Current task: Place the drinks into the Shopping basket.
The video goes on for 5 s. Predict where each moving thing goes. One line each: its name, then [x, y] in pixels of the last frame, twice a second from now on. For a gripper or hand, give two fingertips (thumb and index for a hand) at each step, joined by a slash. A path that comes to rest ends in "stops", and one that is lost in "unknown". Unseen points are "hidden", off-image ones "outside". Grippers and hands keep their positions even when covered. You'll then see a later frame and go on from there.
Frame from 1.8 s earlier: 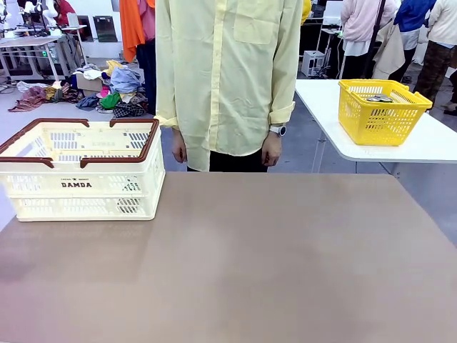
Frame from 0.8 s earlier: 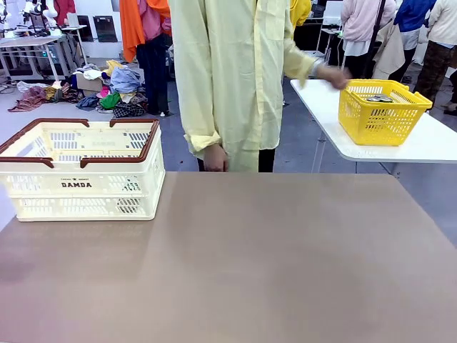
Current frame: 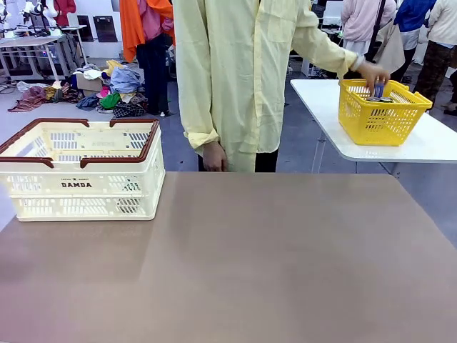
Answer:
blue drink can: [378, 95] [413, 68] [191, 233] [177, 242] [169, 247] stops
hand on the left: [225, 169]/[220, 174] [204, 169]/[199, 172] outside outside [187, 157]/[183, 160] [197, 165]/[193, 168] [197, 165]/[193, 167] [194, 160]/[190, 162] [188, 160]/[184, 162] [184, 162]/[180, 164] [184, 162]/[180, 166]
hand on the right: [371, 90]/[382, 84] [398, 54]/[418, 47] [196, 217]/[204, 222] [231, 177]/[237, 183] [265, 158]/[268, 163] [282, 167]/[286, 171] [280, 166]/[284, 169] [277, 160]/[280, 164] [269, 161]/[273, 165] [265, 163]/[268, 166] [263, 165]/[267, 169]
robot's left gripper: outside outside outside outside outside outside/[10, 157] [155, 129]/[127, 158] [153, 162]/[113, 169] [150, 169]/[109, 175] [152, 190]/[111, 196] [177, 221]/[135, 221]

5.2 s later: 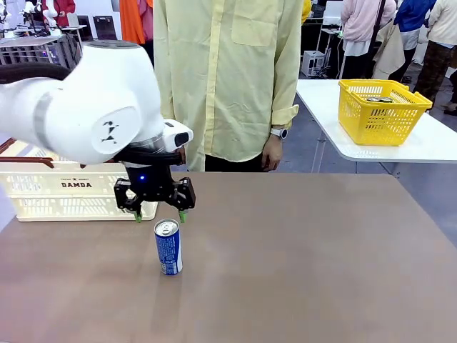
blue drink can: [169, 247] [169, 247] [169, 247] [169, 247] [170, 248] [172, 249] [169, 209] [119, 121] [80, 125] [89, 122] [89, 125]
robot's left gripper: [182, 220]/[143, 219] [192, 224]/[155, 223] [190, 237]/[152, 236] [192, 249]/[155, 248] [188, 248]/[161, 248] [187, 248]/[163, 248] [184, 206]/[158, 206] [136, 121]/[109, 123] [95, 120]/[71, 129] [103, 118]/[79, 126] [103, 123]/[80, 128]

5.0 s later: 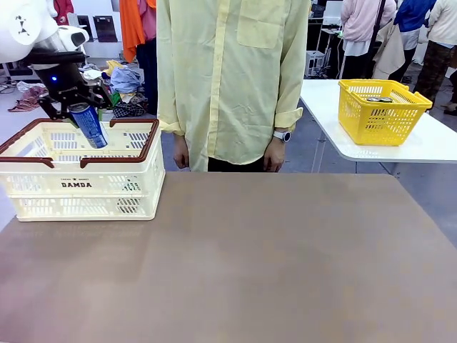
blue drink can: [89, 125] [89, 145] [94, 164] [101, 169] [117, 181] [123, 184] stops
blue drink can: [371, 115] [371, 115] [371, 115] [371, 115] [371, 115] [371, 115] [371, 115] [370, 110] [370, 103] [376, 79] [377, 71]
hand on the left: [188, 165]/[183, 168] [188, 165]/[183, 168] [188, 165]/[183, 168] [188, 164]/[183, 167] [188, 164]/[183, 167] [190, 164]/[185, 166] [204, 168]/[199, 172] [211, 169]/[206, 173] [215, 168]/[210, 172] [216, 167]/[211, 172] [201, 164]/[196, 167]
hand on the right: [265, 168]/[269, 171] [265, 168]/[269, 171] [265, 168]/[269, 171] [265, 168]/[269, 171] [265, 168]/[269, 171] [267, 167]/[270, 171] [283, 152]/[287, 156] [312, 132]/[317, 132] [343, 111]/[350, 107] [373, 75]/[380, 65] [370, 68]/[383, 65]
robot's left gripper: [103, 123]/[80, 128] [101, 141]/[81, 144] [107, 164]/[88, 166] [111, 161]/[87, 164] [112, 157]/[84, 161] [105, 132]/[76, 141] [24, 103]/[13, 131] outside outside outside outside

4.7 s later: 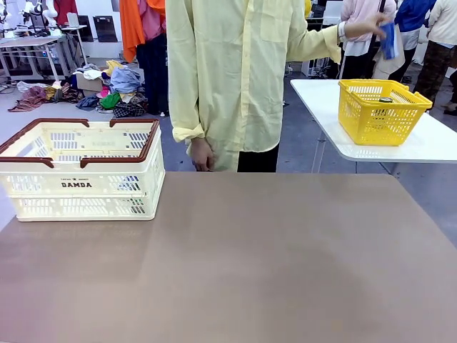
blue drink can: [388, 41] [369, 91] [343, 221] [335, 255] [333, 258] [335, 258] [340, 258] [343, 258] stops
hand on the left: [211, 166]/[207, 171] [194, 162]/[189, 164] [186, 144]/[183, 146] [186, 145]/[183, 147] [192, 154]/[188, 157] [201, 164]/[196, 167] [202, 168]/[197, 171] [200, 165]/[196, 168] [196, 162]/[192, 164] [191, 161]/[187, 163] [189, 160]/[185, 163]
hand on the right: [383, 36]/[390, 21] [361, 89]/[378, 93] [334, 229]/[364, 231] [328, 240]/[357, 249] [312, 201]/[329, 212] [287, 167]/[291, 170] [288, 170]/[292, 174] [284, 166]/[288, 169] [275, 161]/[279, 165] [267, 159]/[271, 163] [262, 158]/[266, 162]
robot's right gripper: outside outside outside outside outside outside [421, 238]/[372, 213] [404, 237]/[355, 217] [378, 244]/[336, 226] [360, 276]/[322, 261] [355, 275]/[318, 260]

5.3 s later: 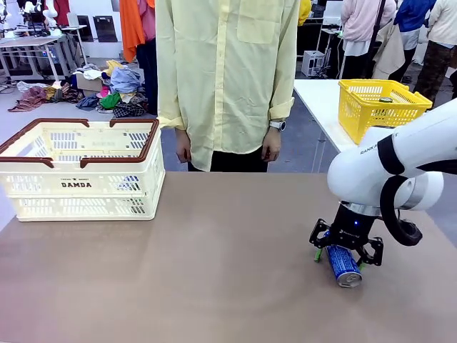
blue drink can: [343, 258] [336, 257] [338, 257] [312, 229] [286, 200] [193, 242] [193, 244] [195, 245] [195, 247] [192, 248] [197, 248]
hand on the right: [263, 157]/[266, 161] [264, 159]/[268, 163] [267, 159]/[271, 161] [268, 159]/[272, 163] [270, 160]/[273, 164] [272, 164]/[276, 168] [271, 166]/[274, 169] [271, 166]/[274, 169] outside outside outside
robot's right gripper: [354, 275]/[318, 260] [342, 271]/[321, 264] [340, 273]/[325, 268] [345, 251]/[329, 247] [279, 216]/[263, 214] [199, 251]/[185, 248] [196, 256]/[182, 254] [198, 256]/[184, 254] [200, 258]/[183, 254] [205, 255]/[175, 248] [223, 242]/[188, 234]

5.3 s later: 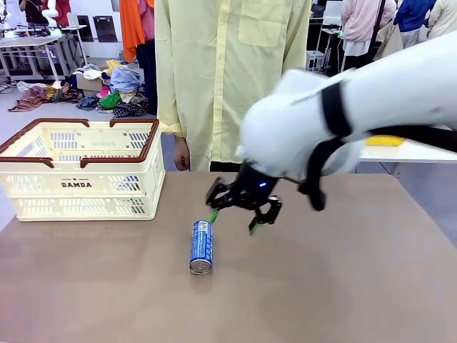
robot's left gripper: outside outside outside outside outside outside outside outside [155, 144]/[128, 154] [220, 196]/[183, 201] [223, 205]/[186, 209]
robot's right gripper: [246, 235]/[210, 224] [253, 231]/[218, 217] [253, 231]/[218, 217] [264, 224]/[230, 207] [355, 176]/[335, 140] outside outside outside stops

